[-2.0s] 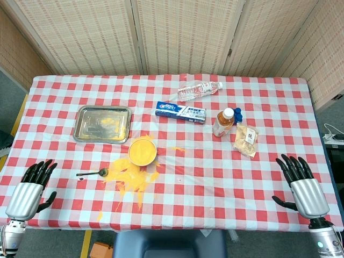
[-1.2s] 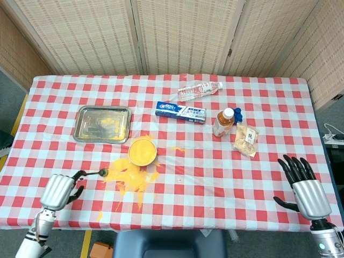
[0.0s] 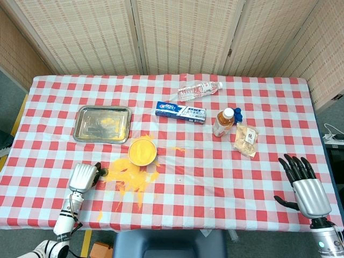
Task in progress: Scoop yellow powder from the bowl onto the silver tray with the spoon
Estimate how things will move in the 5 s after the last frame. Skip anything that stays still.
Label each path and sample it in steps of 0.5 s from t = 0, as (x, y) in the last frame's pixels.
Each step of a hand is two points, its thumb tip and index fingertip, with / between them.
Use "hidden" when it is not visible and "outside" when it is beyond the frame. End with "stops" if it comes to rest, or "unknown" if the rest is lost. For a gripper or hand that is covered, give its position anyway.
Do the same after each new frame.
dark metal spoon: (94, 173) (93, 173) (91, 172) (97, 167) (115, 157) (130, 152) (133, 151) (134, 152) (135, 154) (137, 157) (142, 159)
left robot hand: (101, 173)/(99, 164) (97, 172)/(97, 164) (96, 171)/(95, 163) (102, 167)/(102, 159) (118, 158)/(120, 149) (133, 153)/(135, 145) (136, 153)/(139, 145) (127, 151)/(129, 143) (122, 155)/(123, 149) (126, 164)/(126, 160) (138, 173)/(136, 170)
right robot hand: (274, 196)/(278, 158) (274, 197)/(278, 159) (274, 197)/(278, 159) (274, 197)/(278, 159) (275, 198)/(279, 159) (278, 197)/(283, 158) (279, 197)/(284, 158) (279, 197)/(285, 158) (279, 198)/(284, 158) (278, 199)/(284, 160) (280, 201)/(285, 161)

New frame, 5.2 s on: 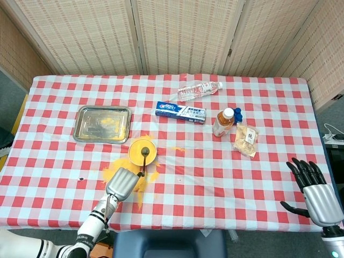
left robot hand: (143, 176)/(140, 173) (147, 168)/(141, 173) (154, 174)/(146, 181) (151, 171)/(144, 176) (150, 170)/(141, 174) (150, 169)/(142, 173) (151, 168)/(143, 173) (150, 168)/(142, 172) (148, 167)/(139, 171) (144, 166)/(136, 171) (141, 165)/(133, 170)

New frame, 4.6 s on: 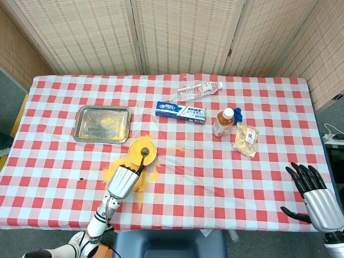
dark metal spoon: (142, 160) (141, 160) (139, 160) (141, 157) (146, 160) (139, 160) (133, 153) (135, 153) (135, 157) (132, 154) (130, 148)
left robot hand: (144, 166)/(135, 171) (140, 165)/(133, 170) (139, 163)/(131, 167) (137, 164)/(136, 161) (140, 167)/(140, 162) (133, 164)/(134, 159) (126, 156)/(126, 152) (127, 157)/(128, 153) (127, 161)/(128, 156) (124, 158)/(125, 154) (122, 152)/(123, 148)

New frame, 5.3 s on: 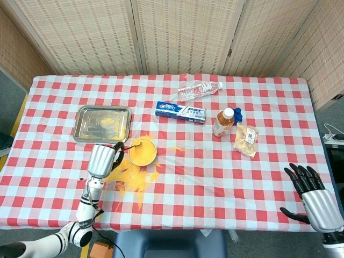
dark metal spoon: (130, 148) (133, 153) (133, 153) (133, 151) (135, 157) (137, 162) (138, 161) (135, 155) (132, 145) (129, 135) (117, 123)
left robot hand: (123, 152)/(123, 148) (125, 157)/(126, 153) (126, 157)/(126, 153) (126, 155)/(127, 151) (128, 161)/(128, 157) (129, 165)/(129, 161) (128, 164)/(129, 160) (124, 157)/(124, 153) (120, 149)/(120, 145) (116, 140)/(117, 136) (106, 126)/(106, 122)

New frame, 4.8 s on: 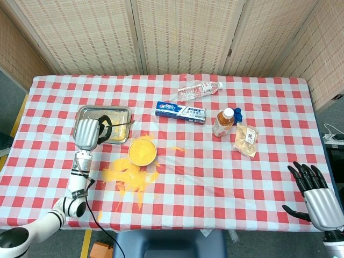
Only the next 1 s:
dark metal spoon: (121, 124) (109, 121) (110, 126)
left robot hand: (110, 127)/(111, 124) (100, 123)/(100, 119) (99, 125)/(97, 106)

